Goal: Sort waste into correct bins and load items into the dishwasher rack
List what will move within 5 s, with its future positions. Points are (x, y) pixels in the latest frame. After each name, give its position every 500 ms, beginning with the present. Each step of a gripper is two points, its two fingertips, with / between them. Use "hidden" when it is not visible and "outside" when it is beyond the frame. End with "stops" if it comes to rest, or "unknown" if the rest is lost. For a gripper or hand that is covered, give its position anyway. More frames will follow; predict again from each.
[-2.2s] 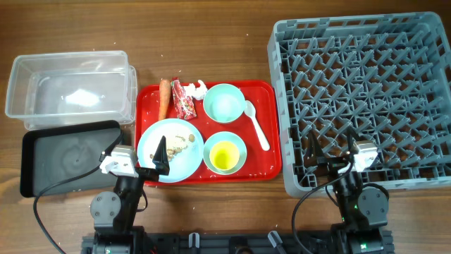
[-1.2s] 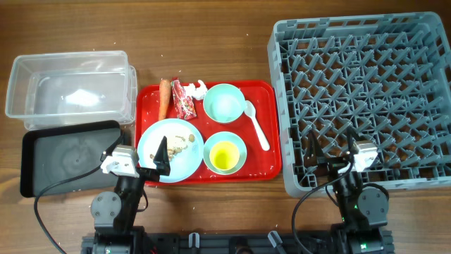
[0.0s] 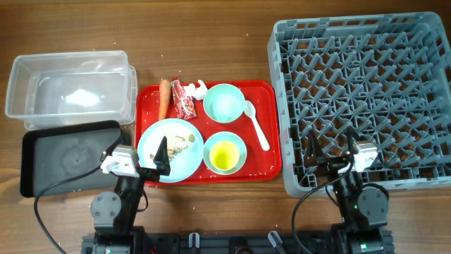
yellow cup: (225, 155) (225, 155) (225, 155) (225, 155) (225, 155) (225, 155) (225, 155) (225, 155) (214, 111) (212, 91) (214, 94)
robot's left gripper: (127, 133)/(164, 137) (127, 133)/(164, 137) (127, 133)/(164, 137) (127, 133)/(164, 137) (145, 128)/(179, 144) (143, 100)/(174, 101) (179, 119)/(204, 115) (205, 149)/(222, 151) (206, 110)/(206, 110) (203, 96)/(203, 96) (209, 101)/(209, 100)
robot's right gripper: (312, 133)/(347, 128) (312, 133)/(347, 128) (312, 133)/(347, 128) (312, 133)/(347, 128) (313, 132)/(346, 129) (311, 111)/(345, 111) (295, 82)/(331, 83) (295, 82)/(329, 85) (293, 87)/(327, 90) (240, 102)/(249, 75) (211, 109)/(215, 92)

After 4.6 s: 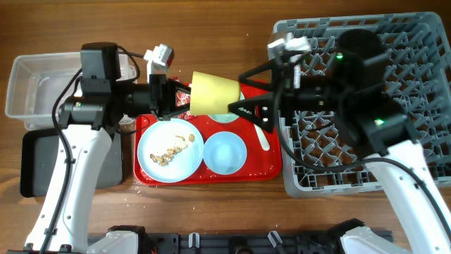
yellow cup: (214, 94) (214, 94) (268, 110) (309, 119) (302, 109) stops
mint green bowl: (224, 103) (224, 103) (224, 103) (224, 103) (224, 103) (224, 103) (258, 81) (291, 59) (335, 41) (358, 44) (378, 47)
robot's left gripper: (207, 99)/(207, 99) (209, 103)/(209, 97) (185, 91)/(189, 77) (164, 91)/(182, 80) (162, 93)/(181, 82) (131, 105)/(159, 89) (103, 125)/(135, 102) stops
robot's right gripper: (228, 108)/(237, 80) (210, 108)/(216, 91) (304, 93)/(329, 95) (300, 121)/(325, 127) (298, 111)/(322, 116) (249, 94)/(266, 92) (236, 106)/(248, 106) (254, 90)/(254, 90) (381, 53)/(381, 53) (366, 55)/(366, 55) (387, 51)/(388, 51)

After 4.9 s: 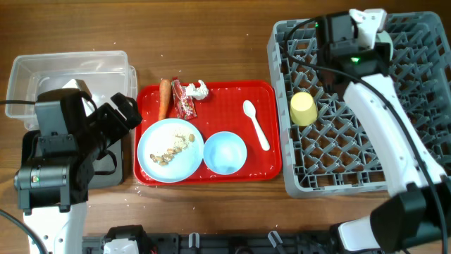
mint green bowl: (378, 47) (373, 44) hidden hidden hidden (333, 77) stops
light blue bowl: (225, 153) (225, 153) (225, 153) (225, 153) (225, 153) (225, 153) hidden hidden (415, 59) hidden hidden
robot's right gripper: (389, 53)/(389, 53) (365, 44)/(366, 44) (377, 53)/(377, 53) (343, 54)/(356, 51) (292, 77)/(305, 74) (242, 163)/(256, 157) (263, 135)/(263, 135) (421, 65)/(421, 65) (423, 67)/(423, 67) (395, 66)/(401, 66) (341, 56)/(364, 57)

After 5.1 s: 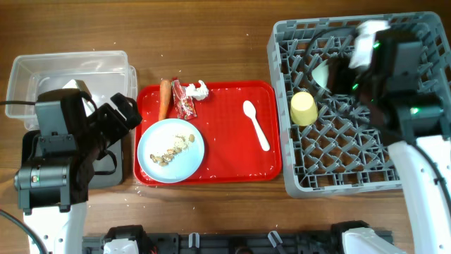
white plastic spoon: (256, 125) (257, 123) (258, 121) (293, 77) hidden hidden (282, 59) stops
robot's right gripper: (319, 70)/(340, 69) (249, 125)/(264, 121) (259, 130)/(260, 130) (313, 92)/(314, 92) (288, 59)/(290, 59) (280, 60)/(312, 49) (301, 115)/(345, 95) (310, 121)/(354, 108) (303, 140)/(341, 130) (300, 138)/(337, 127) (300, 138)/(337, 127)

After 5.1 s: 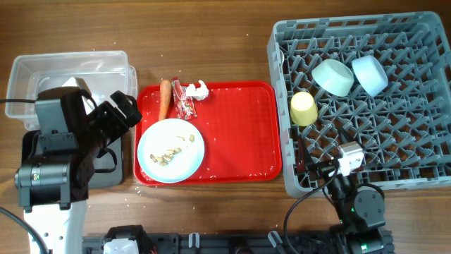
robot's left gripper: (102, 123)/(134, 100) (130, 122)/(157, 107) (186, 124)/(207, 120) (186, 93)/(210, 88) (184, 84)/(184, 84) (102, 83)/(124, 65) (174, 86)/(176, 85) (83, 88)/(105, 70) (88, 83)/(102, 72) (95, 88)/(95, 88) (93, 83)/(93, 83)

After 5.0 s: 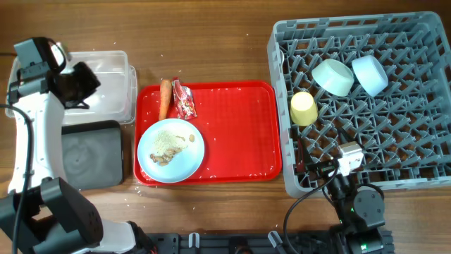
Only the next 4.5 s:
red snack wrapper: (183, 99) (183, 99) (183, 99) (183, 99) (148, 99) (113, 99) (90, 99) (87, 99) stops
orange carrot: (165, 99) (165, 99) hidden hidden hidden hidden (165, 99) (165, 99) (149, 99) (113, 156)
robot's left gripper: (93, 83)/(93, 83) (104, 87)/(107, 86) (173, 97)/(196, 94) (178, 104)/(195, 102) (184, 93)/(184, 93) (83, 90)/(110, 69) (152, 88)/(181, 81) (159, 95)/(169, 93) (141, 79)/(148, 77) (91, 161)/(93, 154)

